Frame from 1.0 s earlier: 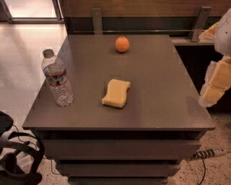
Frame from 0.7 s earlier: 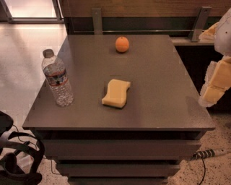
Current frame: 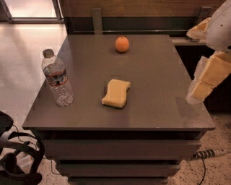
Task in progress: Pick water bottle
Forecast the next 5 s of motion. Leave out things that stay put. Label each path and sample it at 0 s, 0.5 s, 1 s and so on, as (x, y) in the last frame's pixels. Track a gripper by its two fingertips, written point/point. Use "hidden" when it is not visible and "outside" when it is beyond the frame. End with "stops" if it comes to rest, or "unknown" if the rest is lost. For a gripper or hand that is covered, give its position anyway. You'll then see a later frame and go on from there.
robot gripper: (191, 101)/(188, 34) (157, 99)/(163, 32) (119, 94)/(135, 27) (95, 89)/(118, 24) (94, 87)/(117, 25) (78, 87)/(98, 36) (66, 91)/(86, 50) (60, 97)/(80, 59) (52, 98)/(70, 65) (49, 90)/(61, 71) (48, 87)/(57, 73)

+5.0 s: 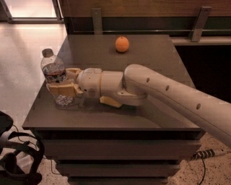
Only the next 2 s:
clear plastic water bottle: (57, 78) (56, 79) (56, 76) (58, 62) (59, 45)
robot gripper: (48, 87)/(57, 73) (47, 88)/(56, 73) (47, 86)/(57, 71) (50, 74)/(59, 58) (50, 58)/(61, 42)

